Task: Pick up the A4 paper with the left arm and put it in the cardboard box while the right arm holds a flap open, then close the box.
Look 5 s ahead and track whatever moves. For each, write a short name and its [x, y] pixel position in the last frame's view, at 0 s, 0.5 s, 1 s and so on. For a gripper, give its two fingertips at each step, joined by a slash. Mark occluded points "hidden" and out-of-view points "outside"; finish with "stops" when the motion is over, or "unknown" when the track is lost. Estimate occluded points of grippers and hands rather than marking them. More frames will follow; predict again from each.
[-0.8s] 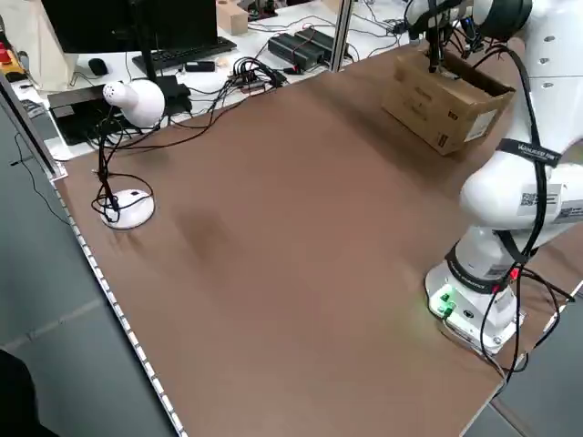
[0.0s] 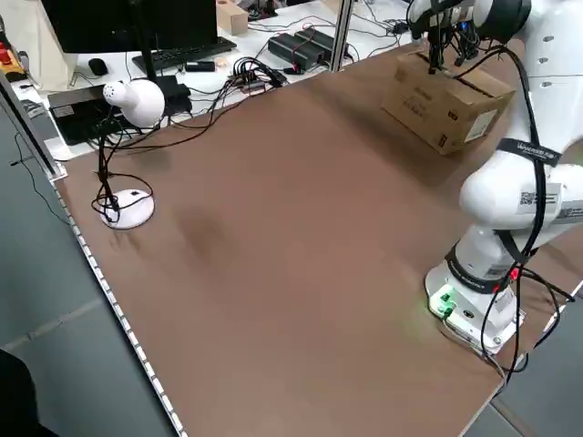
robot gripper: [432, 74]/[439, 70] [429, 71]/[436, 68] [426, 68]/[434, 65] [423, 66]/[431, 63] [388, 52]/[395, 49] [354, 38]/[359, 35] [337, 29]/[341, 26] [324, 21]/[328, 19] [310, 13]/[315, 11] [309, 15]/[313, 13] [310, 19]/[314, 17]

